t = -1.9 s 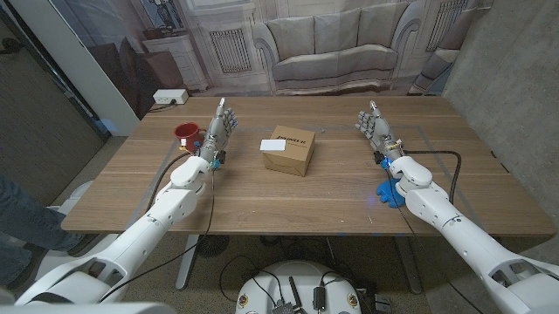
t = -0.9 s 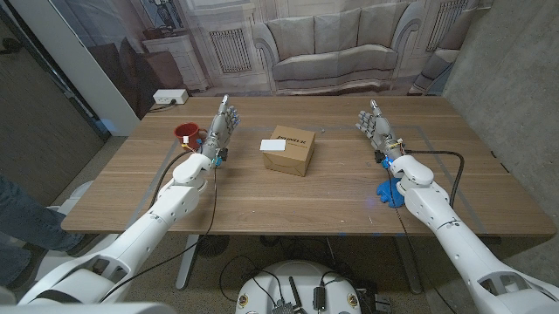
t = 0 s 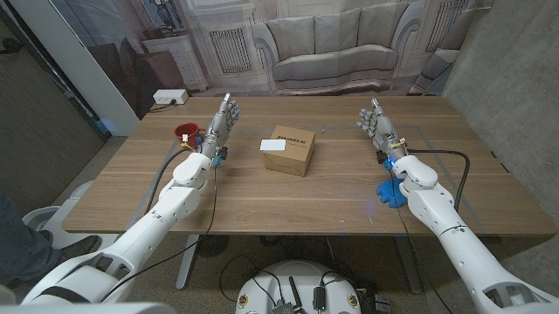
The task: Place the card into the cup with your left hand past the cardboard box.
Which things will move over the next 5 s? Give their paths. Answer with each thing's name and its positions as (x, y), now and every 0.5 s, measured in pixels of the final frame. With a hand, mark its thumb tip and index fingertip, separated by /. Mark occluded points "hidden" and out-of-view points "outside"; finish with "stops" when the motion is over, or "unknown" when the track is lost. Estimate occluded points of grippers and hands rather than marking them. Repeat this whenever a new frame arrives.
left robot hand: (228, 94)/(234, 102) (232, 94)/(238, 100) (232, 95)/(237, 99) (229, 96)/(232, 99) (227, 100)/(226, 97) (227, 103)/(223, 98) (227, 106)/(221, 98) (227, 109)/(219, 98) (228, 113)/(218, 100) (230, 116)/(219, 101) (233, 119)/(221, 102)

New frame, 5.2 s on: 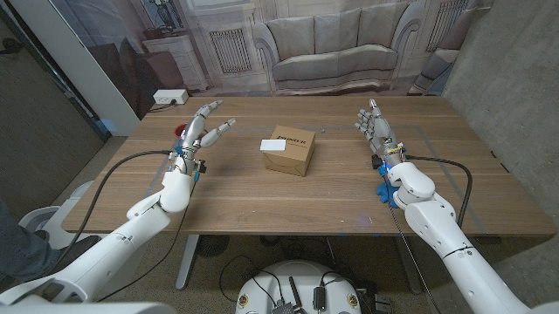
left robot hand: (234, 120)/(222, 102) (237, 123)/(225, 103) (239, 126)/(227, 104) (240, 129)/(228, 106) (240, 131)/(228, 108) (239, 135)/(228, 110) (238, 139)/(228, 113) (238, 141)/(232, 116) (239, 141)/(236, 118) (239, 142)/(239, 120) (240, 145)/(243, 123)

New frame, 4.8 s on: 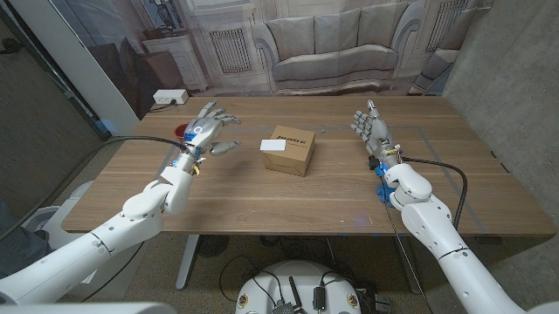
left robot hand: (238, 144)/(241, 122) (242, 147)/(245, 125) (246, 151)/(251, 129) (251, 153)/(256, 132) (255, 154)/(260, 133) (258, 154)/(263, 135) (259, 154)/(264, 138) (261, 154)/(265, 140) stops

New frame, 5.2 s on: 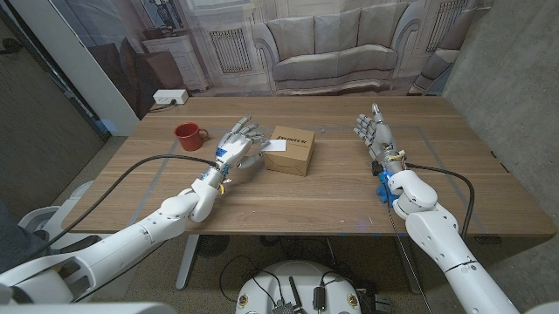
white card: (273, 146) (273, 145) (273, 145) (272, 144) (272, 142) (272, 141) (272, 141) (271, 141) (271, 140) (270, 138) (268, 135)
left robot hand: (264, 153)/(266, 144) (263, 151)/(264, 144) (261, 151)/(264, 145) (262, 148)/(264, 144) (264, 145)/(264, 140) (264, 143)/(263, 139) (264, 142)/(264, 138) (263, 141)/(265, 136) (261, 138)/(264, 134) (260, 136)/(264, 132) (259, 133)/(262, 128)

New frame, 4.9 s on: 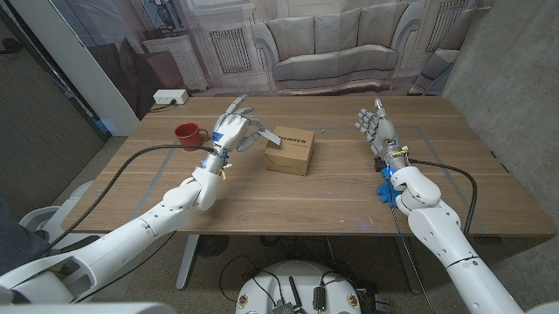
white card: (269, 135) (265, 132) (260, 129) (256, 126) (251, 121) (246, 116) (240, 113) (231, 111) (224, 111) (216, 111) (207, 108)
left robot hand: (259, 133)/(263, 129) (255, 130)/(258, 126) (251, 127)/(254, 122) (246, 124)/(249, 119) (241, 119)/(244, 115) (236, 114)/(239, 110) (230, 111)/(232, 107) (222, 109)/(224, 105) (214, 110)/(216, 105) (206, 109)/(207, 105) (197, 107)/(199, 103)
right robot hand: (377, 99)/(362, 110) (379, 99)/(364, 110) (381, 99)/(365, 110) (383, 99)/(366, 110) (385, 101)/(368, 110) (389, 101)/(371, 111) (393, 103)/(375, 111) (397, 103)/(379, 112) (402, 103)/(383, 112) (406, 103)/(387, 113) (408, 103)/(388, 113)

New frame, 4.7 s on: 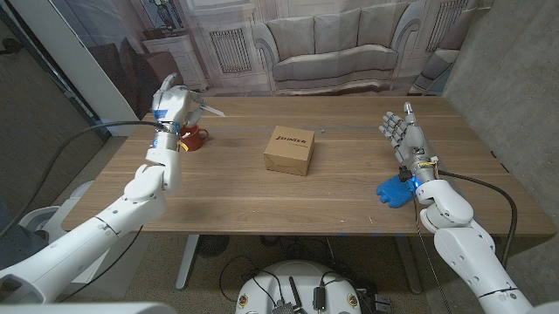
white card: (212, 110) (204, 108) (196, 105) (187, 104) (177, 102) (168, 101) (162, 102) (161, 103) (161, 104) (162, 107) (162, 112)
left robot hand: (202, 109)/(204, 105) (194, 106)/(195, 101) (186, 103)/(187, 98) (177, 101)/(178, 96) (168, 100)/(169, 95) (160, 99)/(161, 94) (154, 100)/(155, 95) (153, 101)/(154, 96) (154, 103)/(155, 97) (157, 106)/(159, 100) (160, 110)/(163, 105)

